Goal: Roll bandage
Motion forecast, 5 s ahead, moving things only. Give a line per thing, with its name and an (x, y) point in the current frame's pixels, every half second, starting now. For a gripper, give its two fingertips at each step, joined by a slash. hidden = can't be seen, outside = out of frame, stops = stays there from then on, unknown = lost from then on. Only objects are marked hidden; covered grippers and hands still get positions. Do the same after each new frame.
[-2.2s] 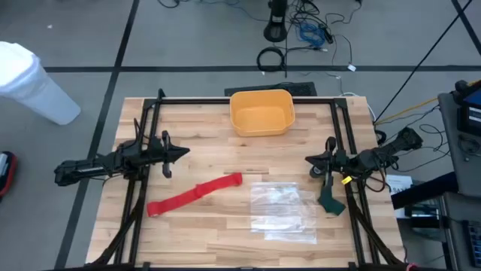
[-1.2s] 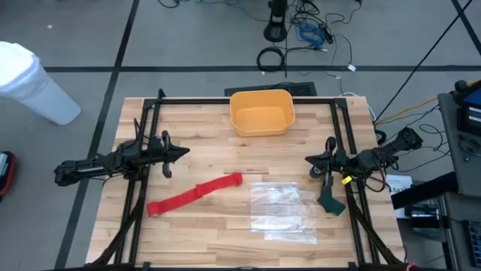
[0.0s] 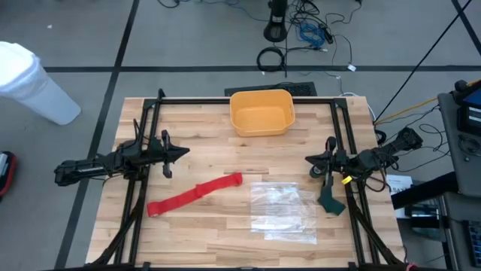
dark green bandage: (327, 193) (327, 193) (327, 193) (327, 193) (327, 193) (327, 193) (327, 193) (327, 193) (327, 193) (327, 193) (311, 182)
robot's left gripper: (190, 150)/(190, 150) (190, 149)/(190, 149) (187, 135)/(187, 135) (182, 128)/(182, 128) (177, 121)/(177, 121) (183, 125)/(183, 125) (189, 134)/(189, 134) (201, 141)/(201, 141) (215, 151)/(215, 151) (220, 152)/(220, 153) (220, 148)/(220, 149)
robot's right gripper: (305, 159)/(305, 159) (312, 142)/(312, 142) (307, 143)/(307, 143) (306, 138)/(307, 138) (306, 140)/(311, 133) (301, 153)/(305, 146) (303, 147)/(308, 140) (308, 152)/(312, 145) (319, 161)/(322, 154) (318, 170)/(322, 163) (313, 169)/(314, 168)

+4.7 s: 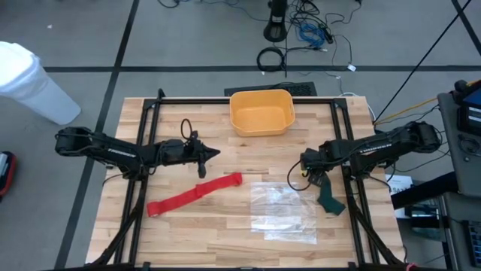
dark green bandage: (327, 193) (300, 176) (273, 159) (255, 149) (251, 151) (249, 152) (253, 151) (252, 153) stops
robot's left gripper: (220, 151)/(221, 152) (220, 146)/(220, 147) (218, 132)/(218, 133) (237, 134)/(238, 147) (242, 139)/(243, 153) (246, 140)/(247, 153) (246, 142)/(247, 152) (247, 147)/(247, 157) (248, 153)/(248, 155) (248, 151)/(249, 157) (248, 151)/(248, 152)
robot's right gripper: (316, 172)/(319, 165) (301, 166)/(302, 165) (266, 139)/(266, 139) (255, 134)/(255, 134) (252, 138)/(252, 138) (252, 138)/(252, 137) (252, 136)/(252, 135) (252, 137)/(252, 136) (252, 141)/(252, 141) stops

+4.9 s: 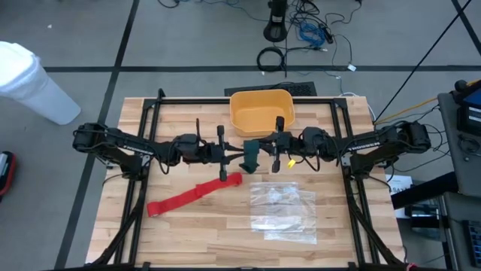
robot's left gripper: (248, 151)/(248, 152) (247, 145)/(247, 145) (247, 146)/(247, 146) (247, 148)/(247, 148) (247, 147)/(247, 148) (247, 148)/(247, 148) (247, 148)/(247, 148) (244, 166)/(244, 167) (248, 171)/(248, 172) (249, 157)/(249, 158) (250, 153)/(250, 153)
robot's right gripper: (251, 142)/(251, 142) (259, 142)/(260, 134) (262, 154)/(263, 146) (250, 158)/(250, 150) (259, 159)/(260, 151) (251, 156)/(252, 147) (250, 153)/(250, 153) (255, 132)/(255, 132) (251, 126)/(251, 126) (256, 145)/(256, 145) (255, 168)/(254, 167)

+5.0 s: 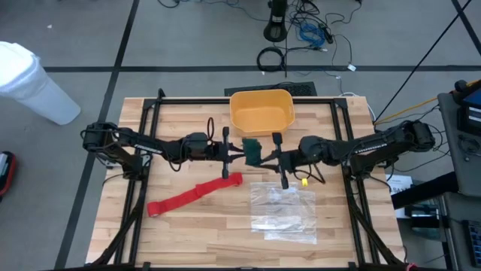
dark green bandage: (252, 152) (252, 159) (245, 144) (248, 154) (250, 160) (250, 160) (249, 159) (252, 161) (251, 149) (251, 147) (251, 154)
robot's left gripper: (250, 153)/(250, 153) (248, 150)/(248, 151) (244, 146)/(244, 147) (246, 155)/(246, 156) (247, 160)/(247, 160) (248, 160)/(247, 160) (248, 154)/(248, 154) (248, 143)/(248, 144) (248, 143)/(248, 143) (249, 144)/(249, 145) (249, 153)/(249, 153)
robot's right gripper: (255, 168)/(254, 167) (258, 180)/(256, 170) (260, 181)/(258, 170) (263, 164)/(263, 154) (259, 165)/(260, 155) (255, 163)/(255, 155) (254, 166)/(254, 166) (260, 186)/(260, 186) (261, 193)/(257, 183) (259, 171)/(259, 159) (260, 164)/(260, 153)

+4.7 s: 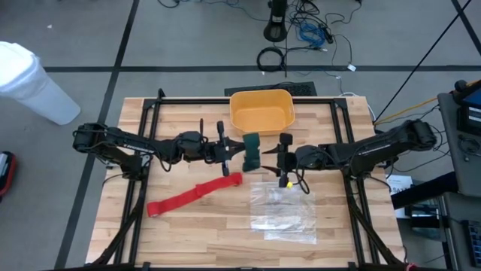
dark green bandage: (252, 152) (251, 155) (250, 157) (250, 160) (251, 171) (243, 183) (239, 178) (245, 178) (247, 172) (246, 162) (245, 159)
robot's left gripper: (249, 145)/(249, 146) (249, 153)/(249, 154) (249, 153)/(249, 154) (249, 154)/(249, 154) (247, 169)/(247, 170) (235, 195)/(235, 195) (231, 194)/(231, 194) (240, 181)/(240, 182) (244, 163)/(244, 163) (241, 142)/(241, 142) (240, 142)/(240, 143)
robot's right gripper: (262, 166)/(262, 154) (259, 165)/(259, 154) (258, 167)/(257, 161) (257, 163)/(256, 163) (258, 169)/(258, 169) (252, 168)/(252, 168) (252, 157)/(252, 157) (253, 158)/(253, 155) (258, 156)/(259, 151) (260, 156)/(260, 150) (248, 163)/(248, 155)

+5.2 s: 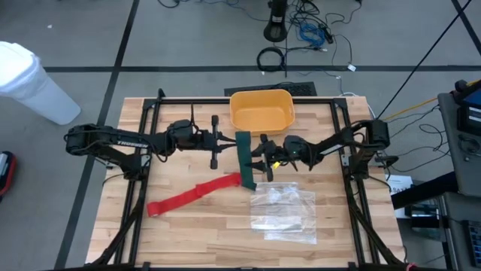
dark green bandage: (245, 160) (245, 162) (245, 158) (246, 153) (246, 152) (247, 152) (247, 150) (248, 151) stops
robot's left gripper: (240, 143)/(240, 144) (240, 156)/(240, 157) (240, 161)/(240, 162) (239, 169)/(238, 169) (238, 171)/(238, 172) (239, 162)/(239, 162) (240, 152)/(240, 153) (242, 158)/(242, 159) (244, 166)/(244, 166) (245, 161)/(245, 161) (246, 154)/(245, 155)
robot's right gripper: (244, 165)/(243, 158) (243, 157)/(243, 157) (249, 138)/(249, 138) (248, 130)/(248, 130) (247, 131)/(247, 131) (248, 145)/(248, 145) (248, 157)/(248, 157) (244, 142)/(245, 142) (249, 128)/(249, 128) (252, 134)/(252, 134) (252, 159)/(252, 159)

